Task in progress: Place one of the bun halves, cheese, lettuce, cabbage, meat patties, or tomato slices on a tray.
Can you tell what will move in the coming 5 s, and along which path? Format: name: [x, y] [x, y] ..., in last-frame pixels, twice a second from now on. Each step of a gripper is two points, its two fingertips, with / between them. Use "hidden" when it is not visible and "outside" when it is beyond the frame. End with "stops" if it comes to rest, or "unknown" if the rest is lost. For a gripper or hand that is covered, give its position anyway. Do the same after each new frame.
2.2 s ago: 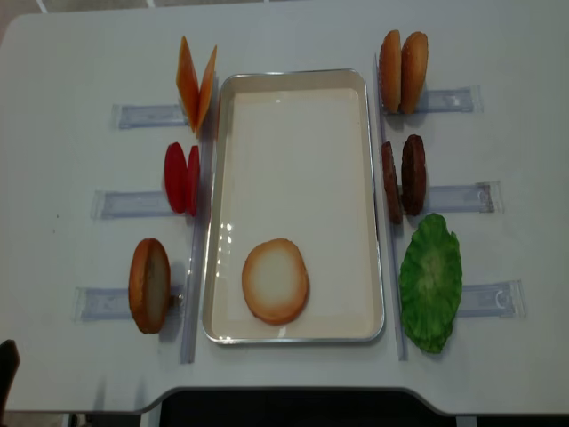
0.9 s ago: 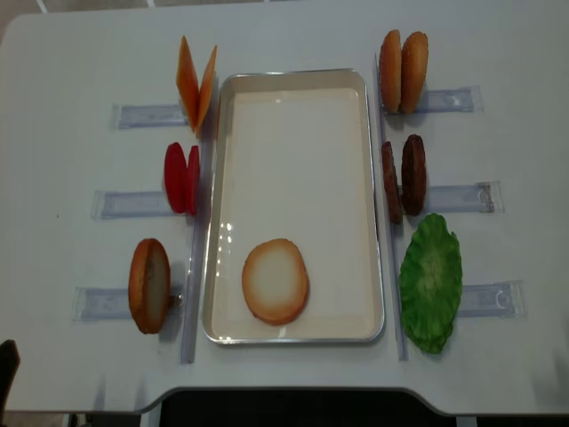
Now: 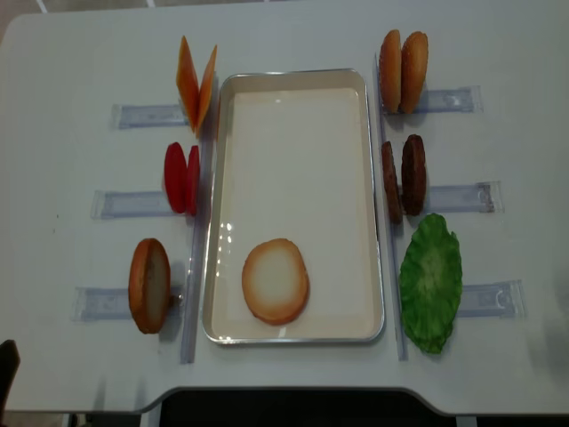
robot's right gripper: outside [563, 293]/outside [524, 297]/outside [471, 307]/[525, 307] [421, 294]/[473, 293] [386, 288]/[436, 282] [411, 275]/[461, 269] [409, 278]/[458, 270] [408, 282]/[452, 273] [421, 280]/[439, 276] [427, 279]/[434, 277]

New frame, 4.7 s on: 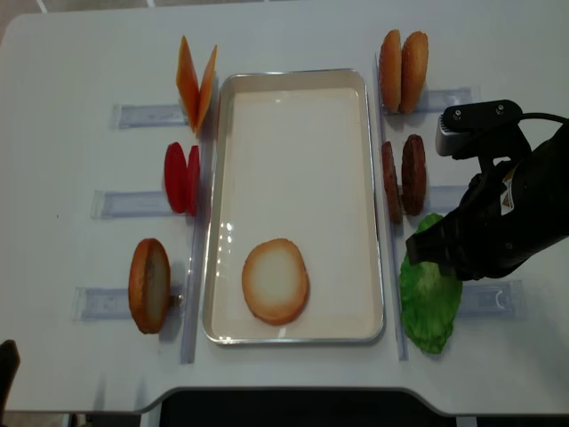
round green lettuce leaf: [431, 281] [431, 281] [432, 275] [421, 237] [377, 232] [325, 221] [286, 228] [273, 239] [261, 250] [250, 260] [250, 262]
robot's right gripper: [424, 280]/[437, 276] [428, 278]/[433, 277] [429, 272]/[433, 271] [417, 230]/[421, 229] [337, 242]/[340, 241] [270, 224]/[273, 223] [229, 238]/[232, 237] [200, 251]/[203, 251] [193, 251]/[195, 251] [198, 266]/[201, 265] [199, 270]/[201, 270]

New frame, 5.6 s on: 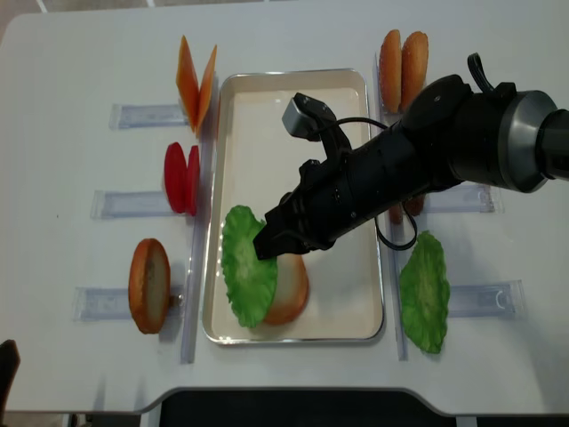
round green lettuce leaf: [250, 265] [254, 265] [259, 267] [264, 270] [269, 272] [272, 271] [276, 274] stops
robot's right gripper: [199, 271]/[202, 270] [202, 268]/[204, 268] [214, 272]/[217, 272] [224, 271]/[226, 271] [236, 276]/[239, 275] [235, 273]/[248, 268] [237, 251]/[264, 240] [263, 164]/[293, 153] [380, 89]/[412, 81] [507, 119]/[545, 108] [541, 148]/outside

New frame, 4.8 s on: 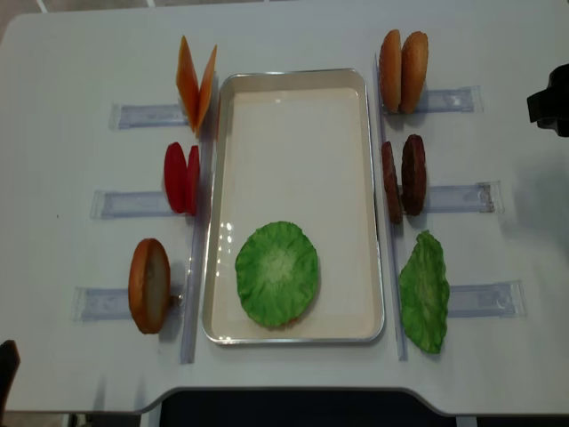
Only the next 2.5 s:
robot's right gripper: [536, 134]/outside [565, 154]/outside outside outside outside outside

